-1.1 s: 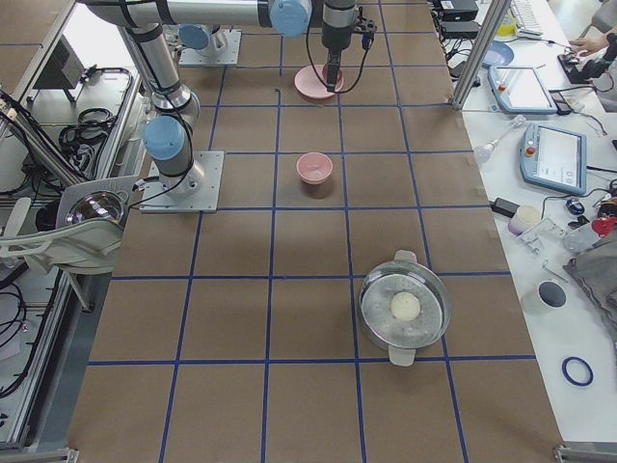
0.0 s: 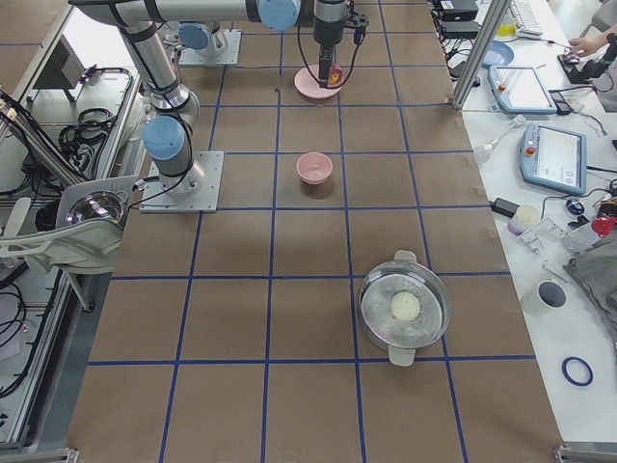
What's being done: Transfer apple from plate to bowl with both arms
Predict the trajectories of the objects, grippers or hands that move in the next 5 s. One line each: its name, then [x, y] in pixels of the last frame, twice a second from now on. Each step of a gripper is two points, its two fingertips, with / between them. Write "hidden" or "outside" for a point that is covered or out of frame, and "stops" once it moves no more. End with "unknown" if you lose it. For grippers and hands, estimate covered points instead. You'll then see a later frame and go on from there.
right gripper: [323, 87]/[323, 81] [323, 87]/[323, 81] [323, 87]/[323, 81] [323, 88]/[323, 82] [325, 89]/[325, 83] [326, 90]/[326, 84] [330, 102]/[330, 96] [331, 144]/[331, 137] [328, 174]/[328, 168] [325, 178]/[325, 172] [321, 181]/[321, 176]
left gripper: outside outside outside outside outside outside outside [330, 41]/[328, 35] [331, 47]/[328, 41] [334, 61]/[329, 55] [336, 74]/[330, 68]

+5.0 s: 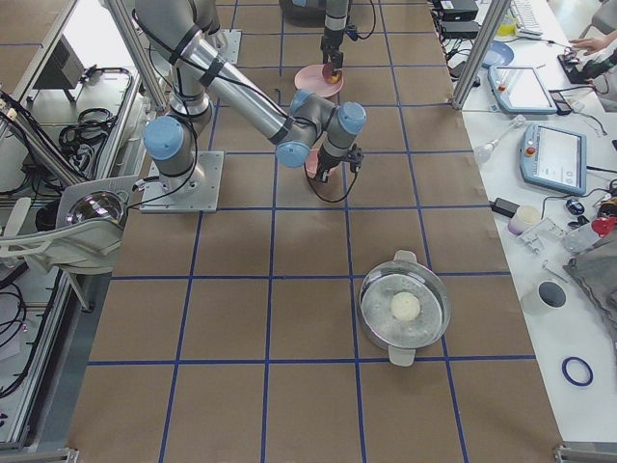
red-yellow apple: [334, 75] hidden hidden hidden hidden hidden [314, 116] stops
pink bowl: [317, 165] hidden hidden hidden hidden [312, 115] stops
right gripper: [321, 181]/[321, 176] [320, 158]/[320, 153] [319, 134]/[319, 130] [321, 128]/[321, 123] [325, 139]/[325, 133] [330, 150]/[330, 143] [335, 146]/[335, 139] [337, 133]/[337, 127] [337, 101]/[337, 95] [337, 78]/[337, 72] [337, 77]/[337, 72]
left gripper: [336, 74]/[330, 68] [337, 67]/[331, 61] [337, 59]/[332, 54] [333, 64]/[329, 59] [325, 82]/[321, 76] [316, 99]/[313, 94] [314, 102]/[312, 95] [309, 98]/[308, 92] outside outside outside

